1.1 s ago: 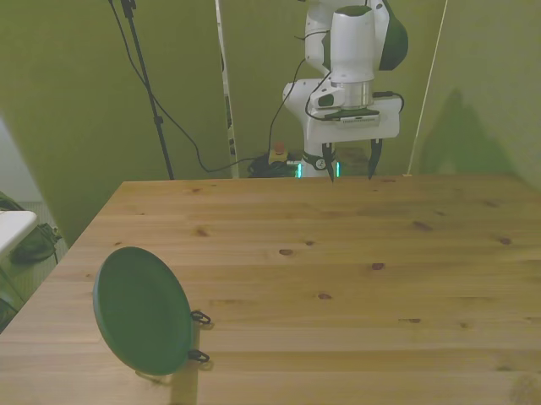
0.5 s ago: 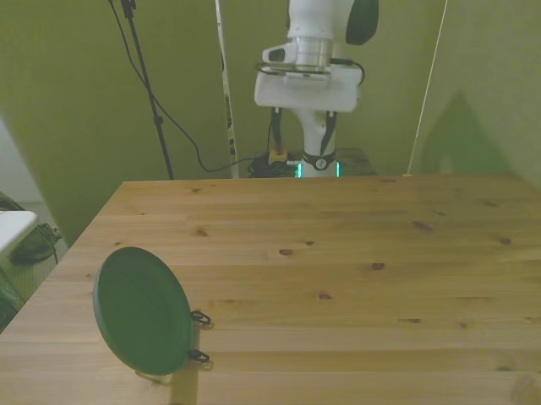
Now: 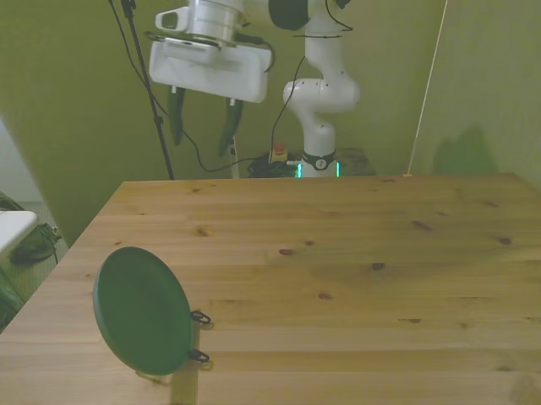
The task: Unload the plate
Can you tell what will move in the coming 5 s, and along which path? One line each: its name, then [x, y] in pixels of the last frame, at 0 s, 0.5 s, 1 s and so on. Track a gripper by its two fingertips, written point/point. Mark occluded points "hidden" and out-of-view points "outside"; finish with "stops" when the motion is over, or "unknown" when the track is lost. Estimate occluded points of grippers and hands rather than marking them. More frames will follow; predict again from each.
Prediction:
green plate: [143, 311] [143, 311] [143, 311] [143, 311] [143, 311] [142, 311] [141, 313] [141, 312] [175, 287] [308, 219] [355, 279]
gripper: [178, 142]/[218, 153] [149, 163]/[192, 176] [112, 206]/[158, 225] [94, 237]/[139, 258] [86, 249]/[130, 271] [90, 253]/[131, 274] [100, 260]/[124, 272] [111, 265]/[113, 266] [118, 249]/[118, 249] [246, 168]/[246, 168] [296, 262]/[296, 262]

